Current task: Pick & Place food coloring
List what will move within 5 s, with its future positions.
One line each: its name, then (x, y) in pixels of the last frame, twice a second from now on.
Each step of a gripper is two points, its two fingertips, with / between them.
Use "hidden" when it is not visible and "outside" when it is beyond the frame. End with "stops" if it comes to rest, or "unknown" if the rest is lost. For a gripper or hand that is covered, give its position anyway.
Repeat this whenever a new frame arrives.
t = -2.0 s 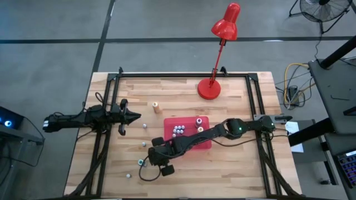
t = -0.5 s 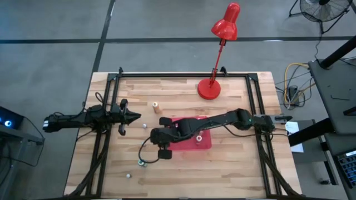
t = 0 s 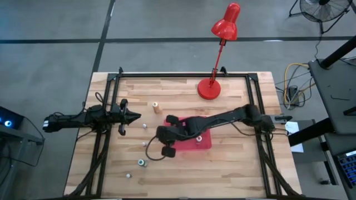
robot's right gripper: (161, 139)/(161, 136) (174, 135)/(174, 133) (176, 136)/(177, 134) (176, 136)/(177, 134) (175, 136)/(176, 135) (177, 135)/(178, 134) (178, 136)/(179, 134) (176, 137)/(179, 133) (176, 136)/(178, 132) (175, 131)/(177, 127) (184, 127)/(186, 122)

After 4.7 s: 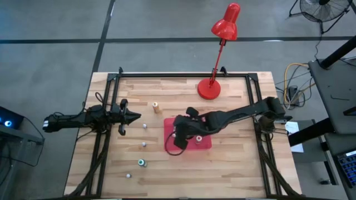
robot's right gripper: (175, 130)/(177, 125) (189, 131)/(190, 126) (202, 122)/(202, 118) (211, 118)/(211, 113) (217, 113)/(218, 109) (223, 102)/(225, 99) (228, 99)/(230, 96) stops

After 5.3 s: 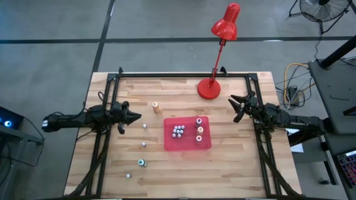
robot's left gripper: (141, 116)/(141, 116) (139, 107)/(138, 113) (143, 93)/(146, 101) (146, 89)/(152, 96) (146, 91)/(152, 97) (152, 94)/(159, 100) (155, 98)/(161, 104) (155, 101)/(161, 106) stops

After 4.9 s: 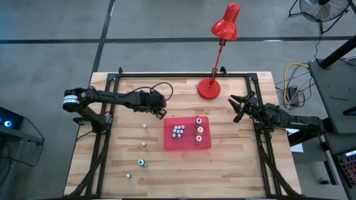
robot's left gripper: (157, 102)/(160, 105) (160, 98)/(163, 102) (169, 102)/(171, 106) (183, 110)/(184, 115) (191, 114)/(192, 119) (192, 118)/(193, 123) (195, 123)/(195, 127) (196, 123)/(197, 128) (196, 122)/(197, 129) (194, 120)/(195, 128) (190, 111)/(191, 120)

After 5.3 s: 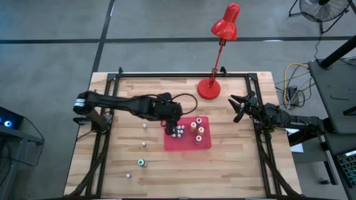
robot's left gripper: (176, 108)/(178, 117) (155, 119)/(157, 131) (140, 134)/(142, 146) (138, 149)/(139, 161) (141, 153)/(141, 165) (143, 156)/(143, 168) (143, 159)/(143, 170) (144, 161)/(144, 168) (145, 162)/(145, 168) (147, 160)/(147, 165) (162, 145)/(162, 150)

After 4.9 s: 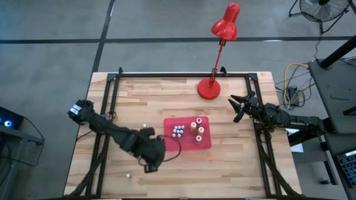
robot's left gripper: (158, 149)/(159, 154) (172, 135)/(173, 140) (183, 131)/(184, 136) (188, 130)/(189, 134) (192, 130)/(192, 135) (192, 132)/(192, 137) (193, 130)/(194, 138) (187, 127)/(188, 136) (167, 121)/(169, 129) (149, 120)/(154, 126) (144, 122)/(150, 127)

